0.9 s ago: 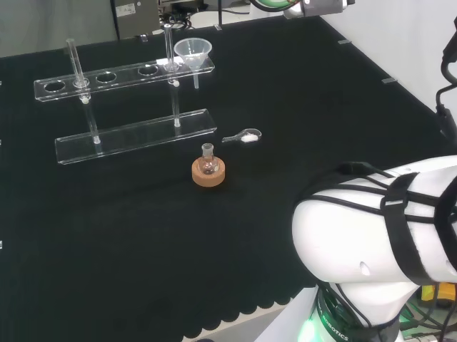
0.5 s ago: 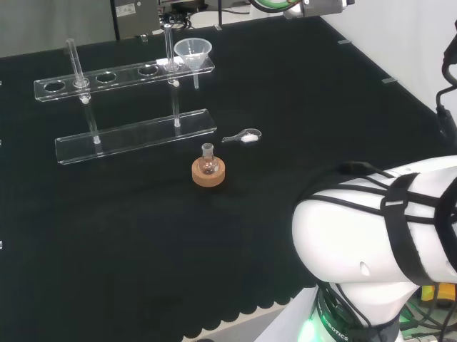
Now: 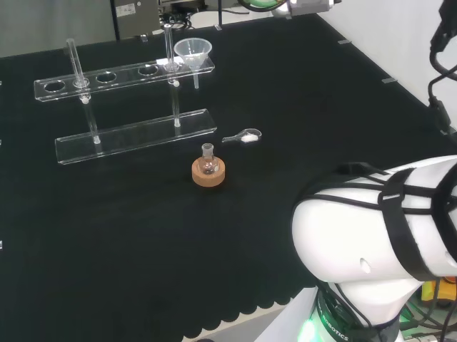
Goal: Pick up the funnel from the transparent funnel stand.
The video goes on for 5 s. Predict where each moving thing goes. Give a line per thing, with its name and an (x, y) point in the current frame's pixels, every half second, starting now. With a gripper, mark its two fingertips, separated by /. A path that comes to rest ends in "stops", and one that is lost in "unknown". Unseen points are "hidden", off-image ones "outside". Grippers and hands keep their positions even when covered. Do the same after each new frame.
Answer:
robot gripper: outside outside outside outside (179, 18)/(171, 3) (180, 26)/(173, 9) (184, 40)/(174, 19) (187, 53)/(176, 28) (189, 60)/(179, 35) (190, 67)/(182, 41) (188, 64)/(181, 39)

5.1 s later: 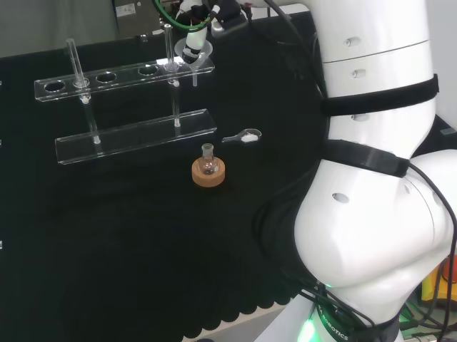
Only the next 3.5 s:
clear plastic funnel: (193, 54) (193, 54) (193, 54) (193, 54) (193, 54) (194, 55) (193, 47) (191, 20)
robot gripper: (187, 63)/(181, 38) (187, 62)/(181, 38) (186, 65)/(180, 41) (189, 72)/(183, 50) (191, 74)/(186, 57) (193, 74)/(190, 62) (193, 69)/(190, 57) (191, 44)/(188, 33)

